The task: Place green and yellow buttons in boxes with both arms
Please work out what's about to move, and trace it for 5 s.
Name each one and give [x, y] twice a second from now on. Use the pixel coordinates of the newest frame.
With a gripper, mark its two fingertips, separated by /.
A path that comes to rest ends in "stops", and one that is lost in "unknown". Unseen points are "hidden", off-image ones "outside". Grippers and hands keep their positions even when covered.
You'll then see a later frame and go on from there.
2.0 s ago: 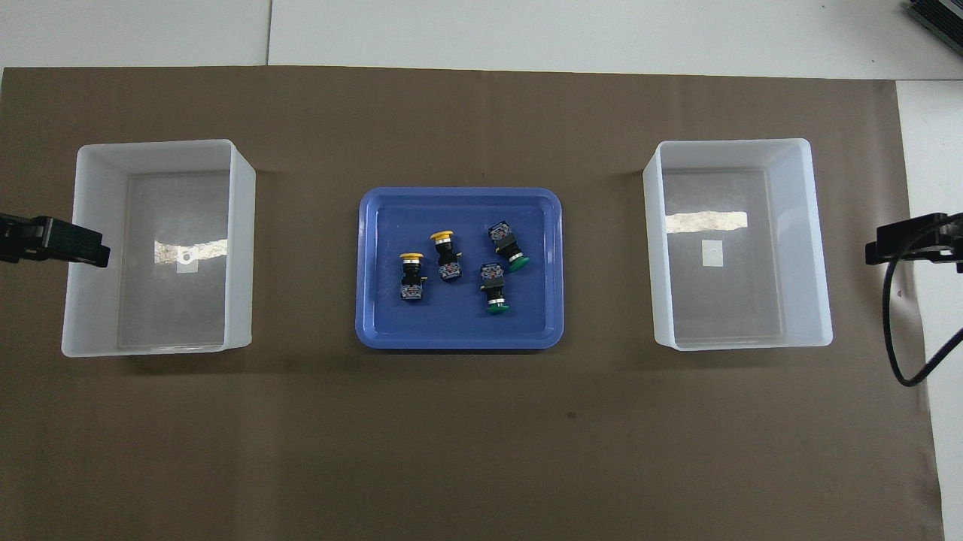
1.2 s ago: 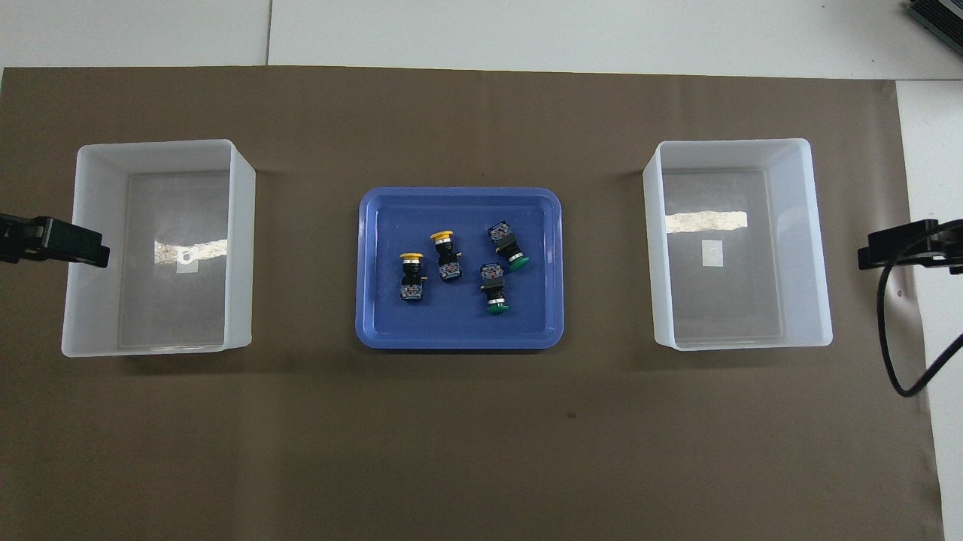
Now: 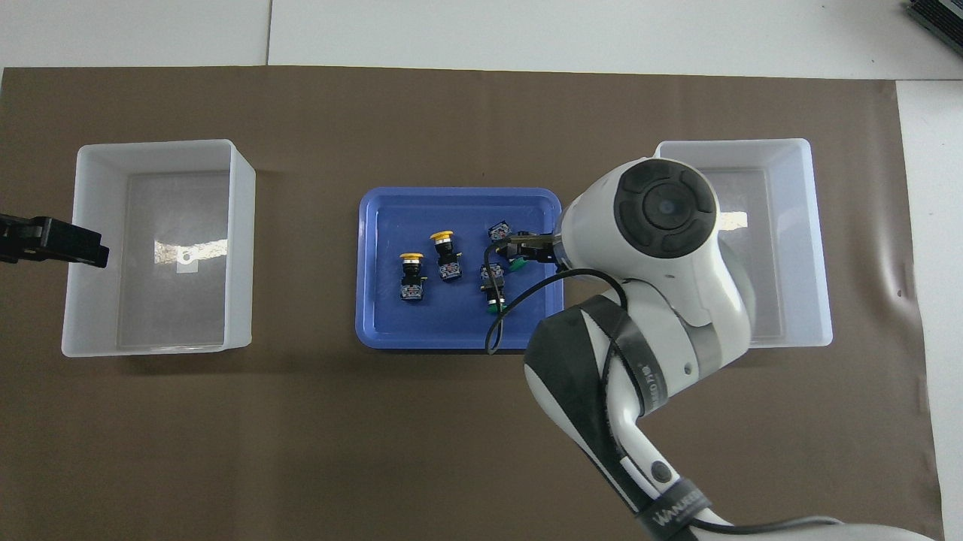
green push button: [494, 289] hidden hidden hidden hidden hidden [743, 216] [738, 211] [730, 215] stops
robot's left gripper: [96, 255]/[13, 252] [94, 255]/[11, 252] [94, 255]/[11, 252] [94, 255]/[11, 252] [94, 255]/[11, 253] [113, 244]/[31, 239] [295, 258]/[227, 252] [396, 277]/[339, 277] [421, 276]/[371, 277] [420, 276]/[397, 277] [379, 244]/[355, 248]
robot's right gripper: [562, 264]/[502, 261] [520, 284]/[466, 286] [518, 289]/[469, 293] [507, 293]/[483, 295] [536, 265]/[515, 265] [684, 221]/[661, 221] [757, 226]/[737, 228] [746, 221]/[727, 223] [761, 211]/[707, 217] [733, 191]/[675, 204] [634, 205]/[579, 225]

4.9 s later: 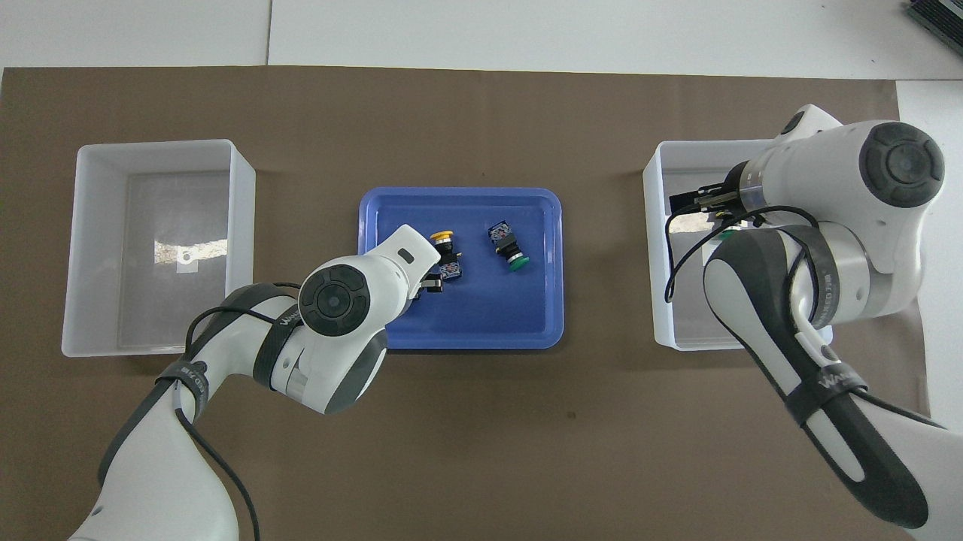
green push button: [509, 245] [509, 245] [509, 245] [509, 245] [545, 223] [694, 215] [749, 245] [723, 275] [715, 278] stops
yellow push button: hidden [308, 228] [161, 212] [161, 218] [193, 205] [196, 198] [196, 198] hidden [196, 198] stops
robot's left gripper: [391, 250]/[367, 253] [273, 217]/[247, 221] [170, 215]/[142, 216] [182, 218]/[156, 217] [204, 208]/[180, 206] [206, 193]/[169, 191] [204, 180]/[150, 177] [307, 205]/[254, 204] [421, 243]/[372, 249] [460, 246]/[416, 255] [465, 249]/[430, 256]
robot's right gripper: [644, 204]/[588, 223] [552, 218]/[504, 243] [528, 234]/[484, 258] [517, 240]/[496, 251] [551, 221]/[527, 230] [713, 210]/[685, 219] [749, 254]/[725, 262] [735, 271]/[710, 279] [776, 237]/[719, 251] [835, 224]/[764, 218] [908, 225]/[823, 213]

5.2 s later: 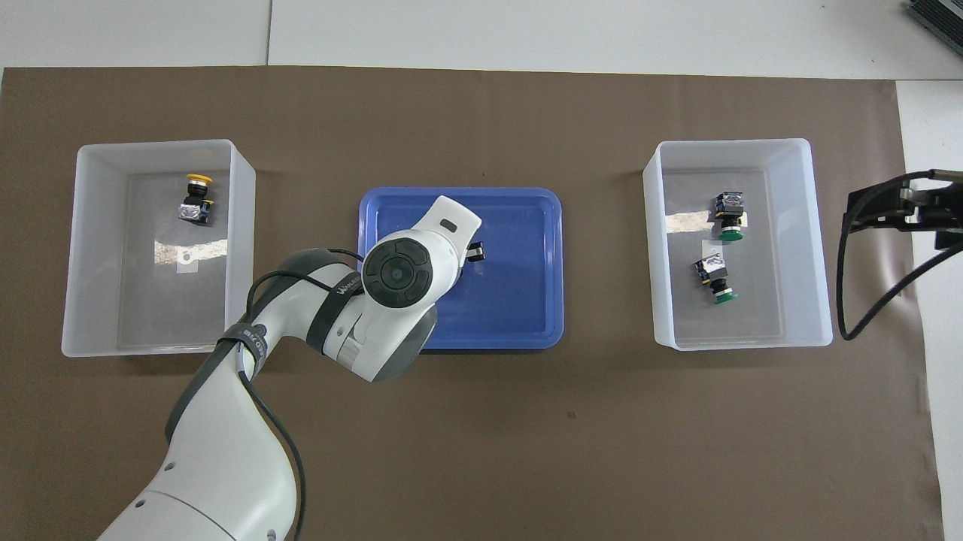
yellow push button: hidden [241, 174] [195, 163] [154, 157] [151, 162] [151, 170] [148, 179] [148, 189] [159, 196] stops
robot's left gripper: [457, 250]/[435, 256] [350, 201]/[326, 208] [193, 159]/[166, 161] [168, 161]/[141, 158] [162, 169]/[136, 163] [162, 169]/[135, 163] [158, 169]/[132, 164] [160, 192]/[134, 187] [170, 203]/[146, 197] [174, 195]/[147, 189] [183, 195]/[127, 182]
robot's right gripper: [941, 238]/[851, 223] outside/[922, 243] outside/[916, 246] outside/[909, 253] outside/[908, 254] outside/[912, 254] outside/[915, 255] outside/[911, 255] outside/[912, 256] outside/[891, 255] outside/[885, 260]

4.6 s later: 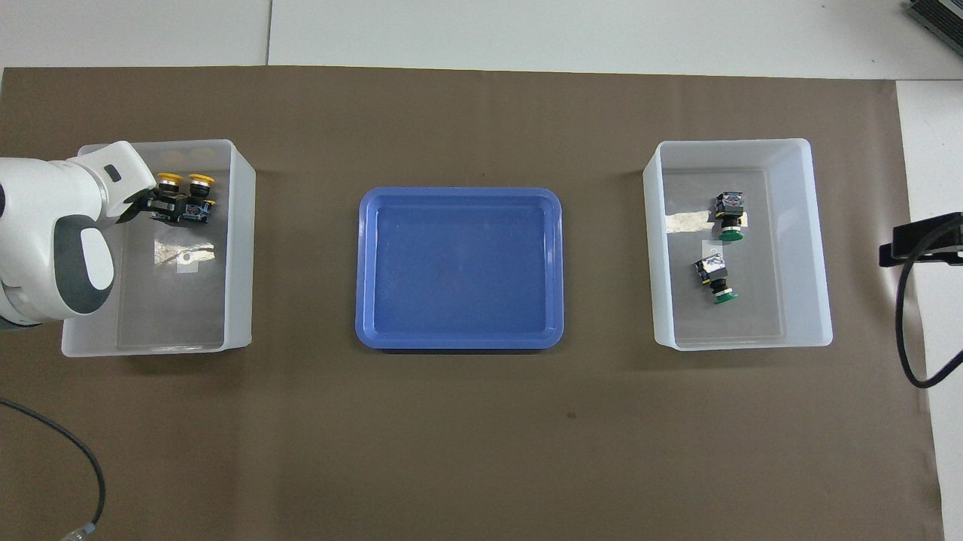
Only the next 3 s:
robot's left gripper: [176, 196]/[144, 188] [181, 195]/[125, 181] [171, 213]/[110, 206] [194, 245]/[127, 241] [123, 242]/[43, 237] [97, 217]/[13, 214] [104, 222]/[21, 219]

